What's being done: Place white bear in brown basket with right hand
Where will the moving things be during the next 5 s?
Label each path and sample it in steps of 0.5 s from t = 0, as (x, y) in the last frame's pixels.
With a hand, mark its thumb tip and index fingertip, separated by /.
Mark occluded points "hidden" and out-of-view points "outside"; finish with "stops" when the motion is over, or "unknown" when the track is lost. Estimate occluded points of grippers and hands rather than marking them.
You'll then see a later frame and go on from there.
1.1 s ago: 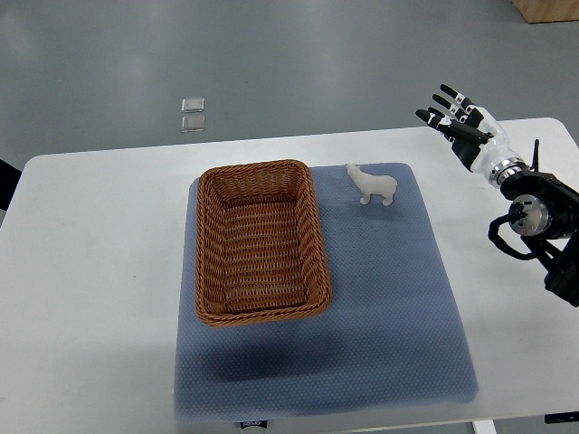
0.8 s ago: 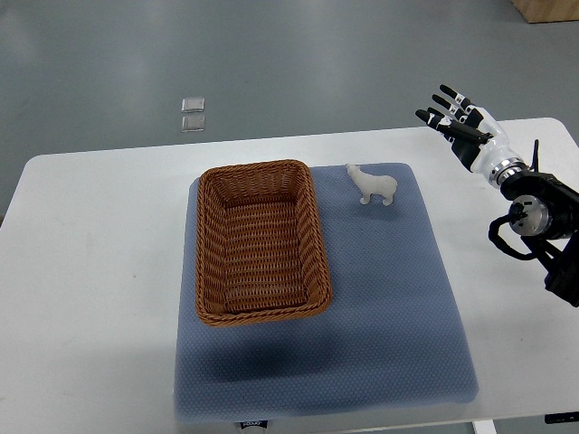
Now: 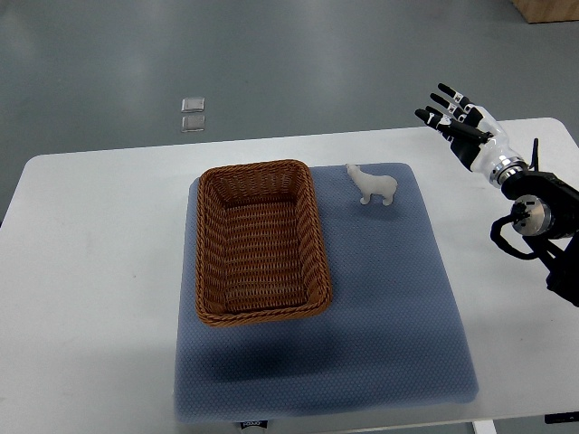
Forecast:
white toy bear: (373, 184) (373, 184) (373, 184) (373, 184) (373, 184) (373, 184) (373, 184) (373, 184) (373, 184) (370, 177) (364, 161)
right robot hand: (416, 112)/(440, 86) (420, 110)/(441, 82) (413, 116)/(434, 84) (402, 130)/(417, 90) (387, 146)/(397, 96) (382, 163)/(383, 108) (384, 181)/(376, 131) (386, 199)/(370, 153) (385, 207)/(367, 164) (380, 197)/(365, 160) (373, 177)/(363, 149)

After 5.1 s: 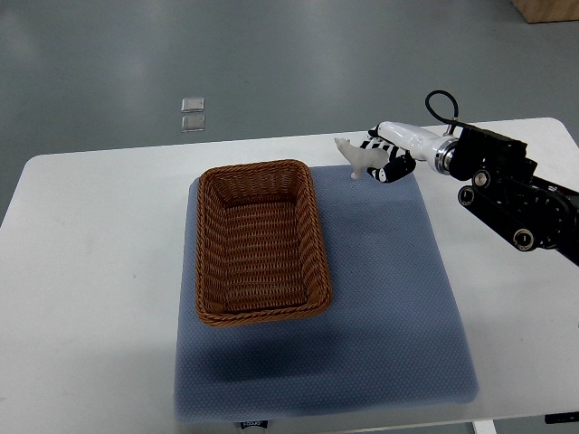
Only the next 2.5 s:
white toy bear: (363, 158) (297, 158) (267, 193) (262, 207) stops
right robot hand: (372, 173)/(363, 146) (314, 172)/(295, 142) (293, 200)/(263, 163) (307, 176)/(286, 128) (341, 128)/(350, 79) (394, 119)/(416, 98)

